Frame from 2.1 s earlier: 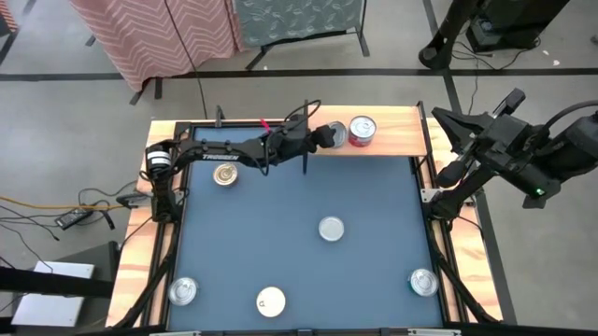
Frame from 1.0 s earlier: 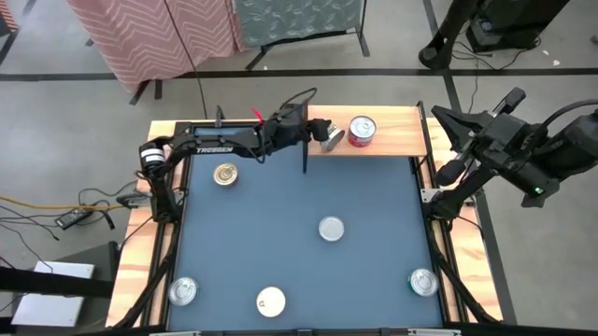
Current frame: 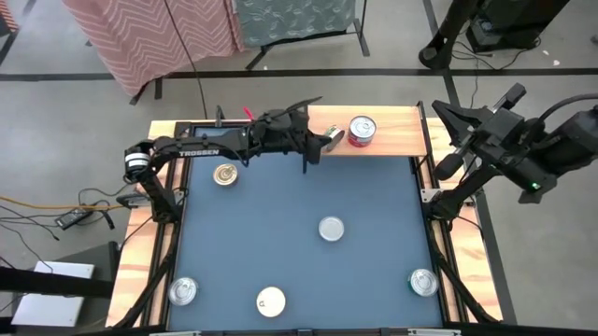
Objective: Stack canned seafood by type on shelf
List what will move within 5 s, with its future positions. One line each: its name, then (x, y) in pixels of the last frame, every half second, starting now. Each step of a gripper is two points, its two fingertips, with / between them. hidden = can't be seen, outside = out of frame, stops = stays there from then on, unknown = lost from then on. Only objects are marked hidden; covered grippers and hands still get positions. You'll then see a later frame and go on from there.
robot's left gripper: (331, 139)/(331, 139) (323, 140)/(323, 140) (336, 153)/(336, 153) (338, 155)/(338, 155) (343, 147)/(343, 147) (339, 140)/(339, 140) (332, 130)/(332, 130) (330, 127)/(330, 127) (340, 131)/(340, 132) (336, 128)/(336, 129) (338, 116)/(338, 117)
robot's right gripper: (432, 103)/(432, 103) (432, 102)/(432, 101) (432, 100)/(432, 100) (432, 100)/(432, 100) (432, 100)/(432, 100) (432, 100)/(432, 100) (432, 100)/(432, 100) (432, 100)/(432, 100) (431, 101)/(432, 100) (431, 96)/(431, 96) (430, 86)/(430, 86)

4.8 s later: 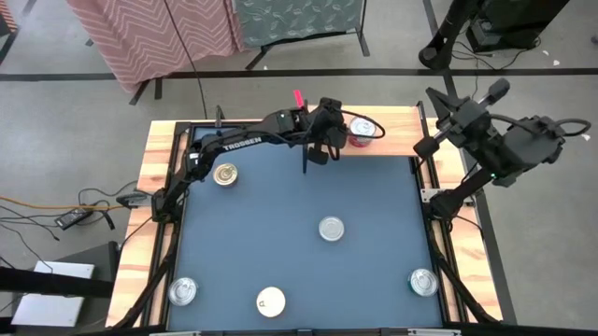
robot's left gripper: (336, 127)/(336, 128) (331, 109)/(331, 110) (318, 112)/(318, 115) (319, 106)/(318, 110) (317, 104)/(315, 121) (322, 111)/(318, 132) (331, 100)/(329, 121) (332, 105)/(340, 121) (319, 109)/(325, 126) (319, 117)/(323, 134) (321, 117)/(324, 132)
robot's right gripper: (427, 90)/(427, 90) (432, 85)/(432, 85) (429, 88)/(429, 88) (402, 130)/(403, 130) (402, 126)/(402, 125) (403, 123)/(403, 123) stops

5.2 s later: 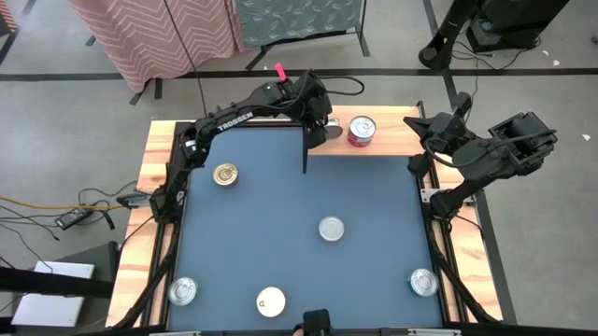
short silver can with green label: (329, 129) (329, 129) (331, 124) (333, 109) (332, 100) (338, 124) (330, 126) (333, 134) stops
robot's left gripper: (323, 118)/(326, 131) (323, 123)/(325, 133) (323, 120)/(326, 128) (321, 102)/(327, 107) (322, 97)/(329, 98) (328, 123)/(336, 123) (321, 126)/(329, 124) (327, 139)/(335, 135) (326, 133)/(333, 129) (324, 135)/(333, 131) (325, 141)/(339, 136)
robot's right gripper: (404, 120)/(404, 120) (404, 120)/(404, 120) (404, 121)/(404, 120) (403, 122)/(403, 122) (403, 122)/(403, 122) (409, 111)/(409, 111) (433, 88)/(433, 88) (435, 84)/(435, 84) stops

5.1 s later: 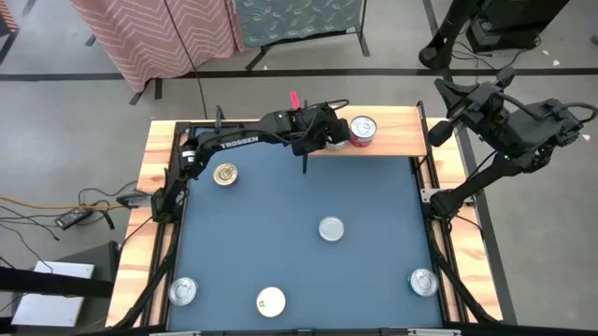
robot's left gripper: (326, 143)/(340, 138) (332, 131)/(346, 134) (263, 95)/(271, 106) (183, 91)/(189, 97) (141, 120)/(144, 124) (164, 143)/(165, 147) (195, 149)/(196, 152) stops
robot's right gripper: (434, 83)/(434, 82) (432, 84)/(433, 84) (429, 87)/(430, 87) (390, 117)/(391, 117) (356, 141)/(356, 141) (332, 203)/(332, 202) (340, 199)/(340, 198) (403, 169)/(403, 168) (397, 221)/(397, 221) (379, 250)/(379, 249) (356, 255)/(356, 255)

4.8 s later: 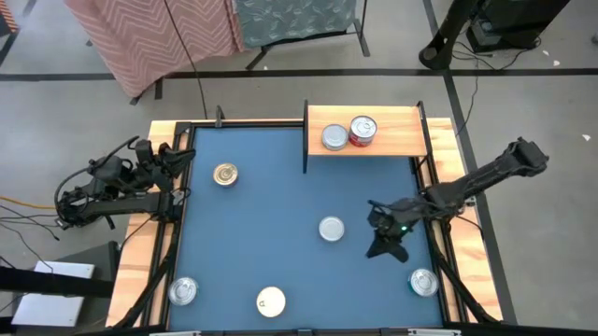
short silver can with pale label: (331, 229) (331, 229) (331, 229) (331, 229) (331, 229) (331, 229) (331, 229) (335, 231) (339, 231) (338, 273) (332, 278)
robot's right gripper: (366, 257)/(366, 257) (344, 249)/(344, 249) (336, 235)/(336, 235) (336, 231)/(336, 231) (338, 234)/(338, 233) (337, 236)/(337, 236) (338, 238)/(338, 238) (344, 241)/(344, 241) (350, 241)/(350, 241) (360, 244)/(360, 244) (346, 257)/(346, 257)

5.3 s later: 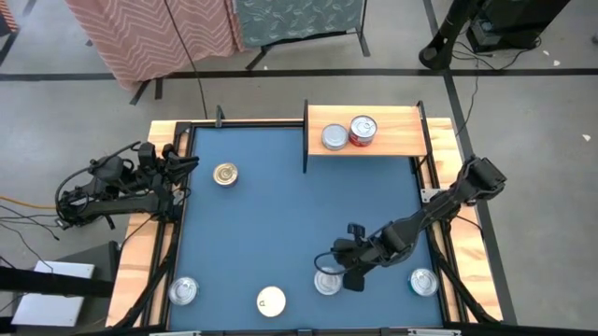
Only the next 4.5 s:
short silver can with pale label: (328, 281) (328, 281) (328, 281) (327, 281) (326, 282) (327, 275) (325, 247) (324, 226) (324, 213) (324, 206)
robot's right gripper: (338, 262)/(338, 262) (338, 276)/(338, 276) (340, 274)/(340, 274) (336, 273)/(336, 273) (335, 275)/(335, 275) (341, 271)/(341, 270) (343, 271)/(343, 271) (335, 252)/(335, 250) (323, 222)/(329, 209) (316, 204)/(326, 195)

